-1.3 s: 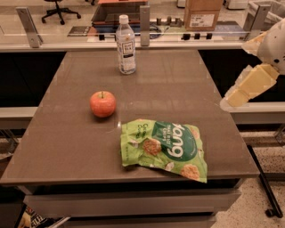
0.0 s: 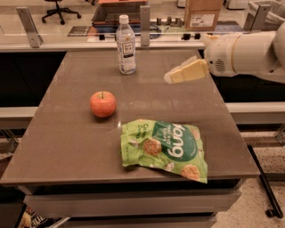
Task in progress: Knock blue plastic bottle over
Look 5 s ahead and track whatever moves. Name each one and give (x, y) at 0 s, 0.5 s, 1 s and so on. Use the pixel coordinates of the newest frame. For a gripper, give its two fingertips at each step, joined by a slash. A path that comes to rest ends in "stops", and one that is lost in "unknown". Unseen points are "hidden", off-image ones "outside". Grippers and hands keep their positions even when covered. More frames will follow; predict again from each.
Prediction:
robot gripper: (167, 78)/(203, 37) (159, 72)/(199, 35) (153, 68)/(192, 32) (142, 61)/(181, 28) (130, 54)/(167, 25) (124, 54)/(158, 28) (119, 54)/(152, 31) (115, 55)/(145, 33) (114, 52)/(134, 37) (115, 49)/(125, 41) (116, 49)/(124, 42)

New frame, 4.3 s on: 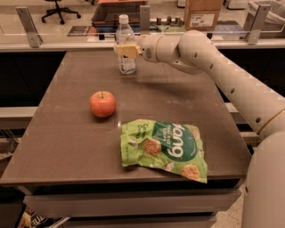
clear plastic bottle: (126, 46) (125, 47) (124, 47) (124, 45) (127, 42) (134, 42) (142, 45) (147, 46) (148, 46) (145, 57) (141, 68)
robot gripper: (115, 49)/(126, 41) (116, 49)/(124, 42) (115, 49)/(123, 42) (116, 48)/(124, 40) (118, 45)/(126, 37) (123, 45)/(132, 38) (131, 49)/(139, 41) (136, 50)/(144, 42) (137, 52)/(145, 44) (133, 62)/(141, 54) (130, 73)/(138, 64)

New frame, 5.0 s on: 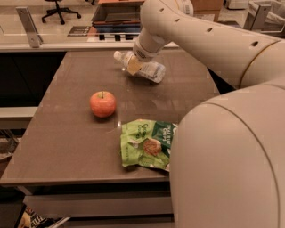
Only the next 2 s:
robot gripper: (130, 73)/(138, 64) (127, 75)/(135, 66) (127, 75)/(135, 66) (125, 79)/(137, 64) (122, 83)/(139, 63)

